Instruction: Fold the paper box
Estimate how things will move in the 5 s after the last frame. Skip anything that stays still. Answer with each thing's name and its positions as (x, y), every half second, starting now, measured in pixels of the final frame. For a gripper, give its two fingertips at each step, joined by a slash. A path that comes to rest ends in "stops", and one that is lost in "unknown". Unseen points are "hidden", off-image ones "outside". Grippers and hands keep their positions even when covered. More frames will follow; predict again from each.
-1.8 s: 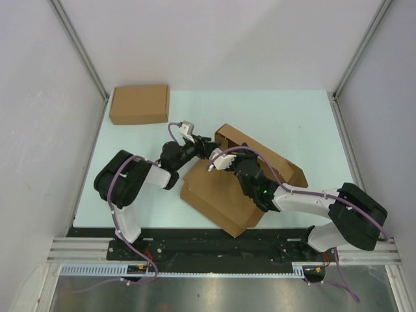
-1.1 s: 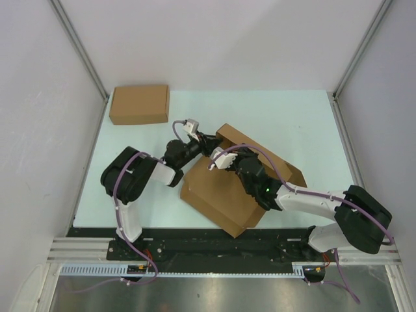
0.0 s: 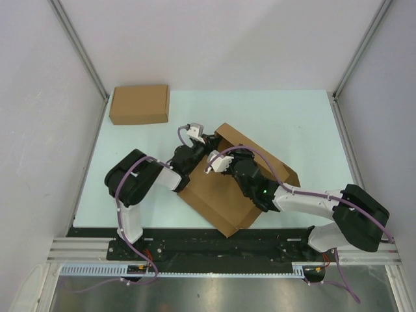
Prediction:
partly folded brown cardboard box: (235, 179) (242, 174) (240, 177) (240, 177) (240, 178) (246, 177) (250, 176) stops
robot's left gripper: (219, 135)/(220, 135) (217, 134)/(218, 134) (219, 135)/(221, 135) (218, 136)/(222, 136) (220, 135)/(221, 136) (221, 134)/(221, 134) (224, 135)/(226, 135) (221, 133)/(229, 136) (225, 133)/(230, 134) (227, 137)/(228, 137) (223, 142)/(229, 142)
robot's right gripper: (235, 152)/(239, 145) (224, 142)/(233, 132) (233, 115)/(235, 113) (227, 127)/(230, 125) (224, 127)/(228, 126) (225, 127)/(229, 126) (236, 126)/(243, 124) stops

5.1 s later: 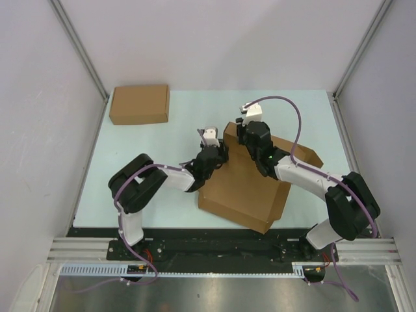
partly folded brown cardboard box: (250, 176) (250, 177) (250, 177) (247, 176) (242, 174) (237, 173) (225, 167) (217, 163) (217, 165) (217, 161) (218, 160)
robot's left gripper: (220, 147)/(227, 147) (200, 135)/(221, 138) (209, 126)/(230, 136) (205, 142)/(224, 150) (222, 137)/(228, 140) (216, 139)/(216, 139) (193, 136)/(193, 136) (180, 131)/(180, 131) (191, 131)/(191, 131) (185, 130)/(185, 130) (185, 130)/(185, 130)
robot's right gripper: (238, 127)/(245, 126) (239, 129)/(245, 127) (238, 129)/(245, 128) (238, 130)/(245, 128) (237, 130)/(244, 129) (235, 132)/(244, 130) (246, 127)/(259, 125) (271, 131)/(287, 132) (267, 134)/(282, 134) (273, 138)/(286, 140) (273, 138)/(283, 139)

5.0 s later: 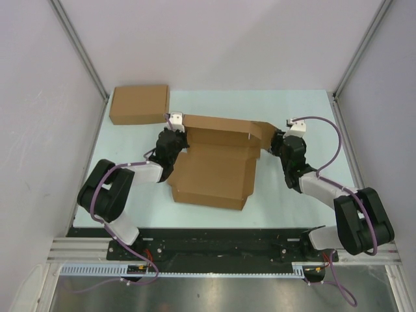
robot's left gripper: (185, 130)/(185, 130) (180, 129)/(188, 130) (172, 121)/(185, 122) (174, 121)/(192, 124) (178, 104)/(197, 108) (173, 132)/(190, 135) (183, 137)/(187, 138) (186, 134)/(186, 134) (185, 136)/(185, 136) stops
robot's right gripper: (273, 139)/(284, 140) (270, 141)/(271, 141) (269, 141)/(269, 141) (271, 142)/(271, 142) (271, 142)/(271, 142) (270, 142)/(270, 142) (268, 143)/(268, 143) (265, 138)/(280, 138) (252, 133)/(267, 130) (253, 131)/(261, 129) (251, 133)/(255, 131)

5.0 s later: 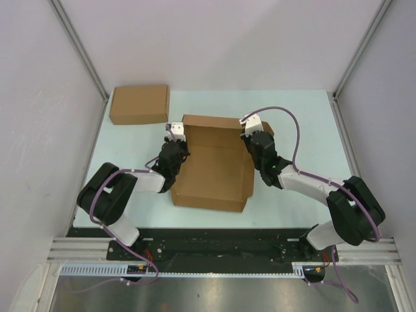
robot's right gripper: (252, 133)/(255, 131) (248, 131)/(249, 131) (244, 132)/(249, 132) (259, 130)/(271, 131) (263, 161)/(273, 165) (251, 161)/(259, 165) (251, 145)/(257, 150) (253, 150)/(261, 155) (254, 150)/(259, 154) (252, 150)/(254, 151) (244, 151)/(247, 152)

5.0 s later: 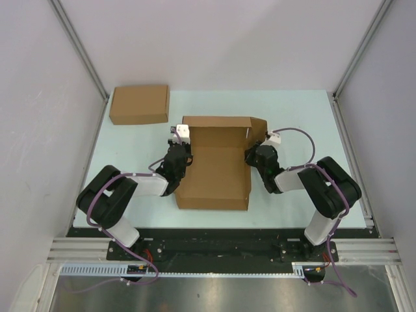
robot's right gripper: (246, 151)/(248, 151) (238, 152)/(244, 153) (242, 140)/(253, 141) (280, 131)/(288, 136) (268, 136)/(273, 139) (256, 134)/(261, 136) (260, 133)/(266, 135) (263, 145)/(269, 145) (256, 186)/(257, 186) (261, 190)/(261, 190) (260, 187)/(261, 187)

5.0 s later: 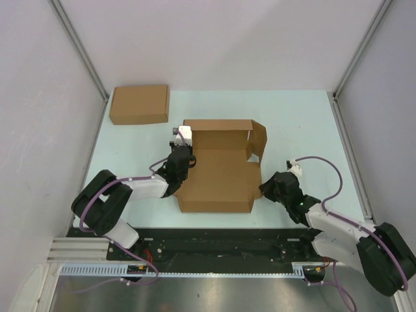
partly folded brown cardboard box: (220, 165) (220, 165) (220, 165) (218, 166) (216, 167) (210, 170) (213, 169) (214, 169) (216, 168) stops
robot's right gripper: (260, 186)/(262, 187) (277, 164)/(278, 165) (269, 128)/(271, 130) (256, 136)/(258, 136) (250, 138)/(256, 139) (247, 146)/(253, 146) (245, 152)/(251, 151) (245, 151)/(254, 150) (242, 147)/(252, 145) (248, 143)/(251, 143) (249, 142)/(250, 142)

